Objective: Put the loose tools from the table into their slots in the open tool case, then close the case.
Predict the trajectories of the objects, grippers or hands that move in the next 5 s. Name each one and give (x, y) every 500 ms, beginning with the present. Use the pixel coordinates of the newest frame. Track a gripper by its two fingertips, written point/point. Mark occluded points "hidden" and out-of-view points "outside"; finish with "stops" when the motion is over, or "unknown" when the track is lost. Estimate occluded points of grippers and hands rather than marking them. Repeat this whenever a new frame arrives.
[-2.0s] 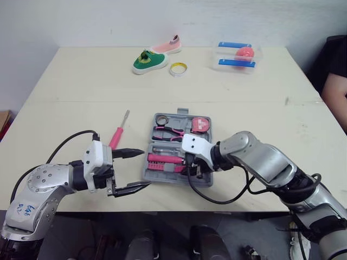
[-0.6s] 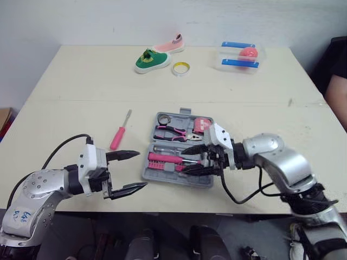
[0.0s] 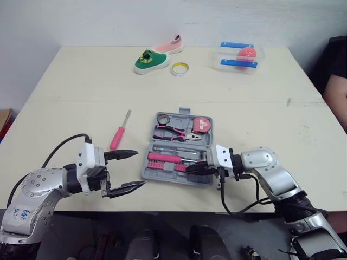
pink-handled screwdriver: (120, 133) (120, 133) (120, 133) (120, 133) (120, 133) (120, 133) (125, 131) (124, 130) (147, 138) (173, 166) (175, 171)
left gripper: (138, 153)/(146, 182) (135, 151)/(144, 179) (125, 144)/(136, 170) (47, 149)/(71, 162) (12, 155)/(42, 159) (77, 127)/(100, 133) (115, 137)/(129, 137) (119, 133)/(126, 136) (139, 135)/(142, 145) (164, 163)/(166, 171) (166, 167)/(167, 175)
right gripper: (186, 168)/(185, 172) (186, 162)/(187, 166) (191, 156)/(193, 160) (257, 143)/(246, 158) (306, 145)/(288, 163) (265, 125)/(251, 149) (243, 131)/(233, 157) (243, 132)/(232, 159) (254, 142)/(243, 168) (252, 152)/(243, 179) (251, 154)/(241, 181)

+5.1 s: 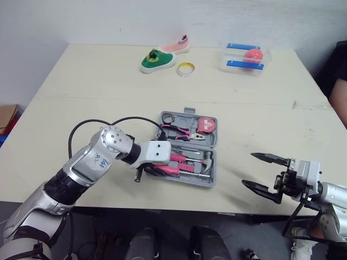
pink-handled screwdriver: (175, 171) (176, 174) (177, 174) (178, 175) (179, 175) (178, 176) (177, 177) (177, 180) (179, 186) stops
pink-handled hammer: (183, 160) (183, 160) (183, 160) (184, 160) (187, 161) (186, 161) (185, 162) (184, 164) (185, 168) stops
grey tool case: (184, 149) (184, 149) (184, 149) (186, 150) (188, 151) (186, 151) (185, 151) (185, 153) (186, 158) stops
left gripper: (165, 167)/(167, 175) (171, 165)/(172, 182) (181, 162)/(180, 169) (185, 165)/(184, 167) (185, 171)/(184, 174) (175, 161)/(174, 164) (166, 150)/(165, 153) (158, 144)/(157, 147) (143, 147)/(148, 154) (131, 136)/(146, 147) (148, 126)/(163, 135)
right gripper: (250, 154)/(241, 181) (251, 155)/(242, 183) (249, 153)/(240, 180) (250, 150)/(239, 176) (252, 147)/(240, 173) (238, 148)/(231, 166) (225, 149)/(223, 159) (215, 151)/(216, 155) (229, 148)/(226, 155) (236, 140)/(229, 148) (215, 139)/(214, 141)

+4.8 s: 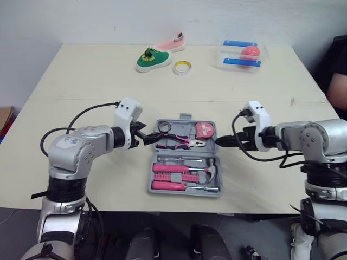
pink-handled screwdriver: (178, 187) (177, 184) (176, 182) (175, 179) (175, 175) hidden hidden hidden hidden hidden hidden
pink-handled hammer: (184, 170) (184, 167) (183, 165) (182, 163) (182, 160) hidden hidden hidden hidden hidden hidden
left gripper: (146, 125)/(164, 135) (150, 127)/(162, 134) (154, 129)/(159, 133) (156, 131)/(156, 134) (149, 135)/(151, 138) (122, 139)/(132, 153) (105, 140)/(112, 147) (135, 139)/(139, 143) (158, 141)/(159, 143) (155, 152)/(155, 155) (166, 149)/(166, 151)
right gripper: (216, 140)/(215, 142) (214, 137)/(213, 140) (212, 134)/(211, 137) (211, 132)/(210, 136) (219, 135)/(213, 139) (228, 141)/(220, 155) (245, 164)/(241, 172) (230, 172)/(228, 177) (216, 175)/(216, 178) (212, 160)/(211, 162) (218, 159)/(217, 161)

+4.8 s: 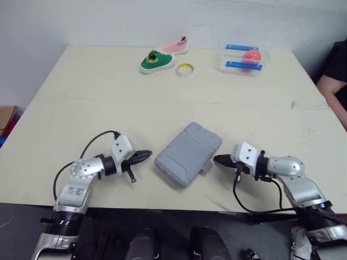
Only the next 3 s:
left gripper: (151, 152)/(152, 154) (187, 144)/(187, 147) (195, 146)/(195, 149) (196, 150)/(196, 153) (197, 155)/(197, 157) (167, 151)/(172, 158) (103, 140)/(118, 157)
right gripper: (214, 157)/(214, 159) (223, 162)/(222, 164) (217, 164)/(217, 167) (209, 165)/(208, 168) (200, 167)/(199, 170) (217, 157)/(214, 165) (261, 136)/(252, 157)

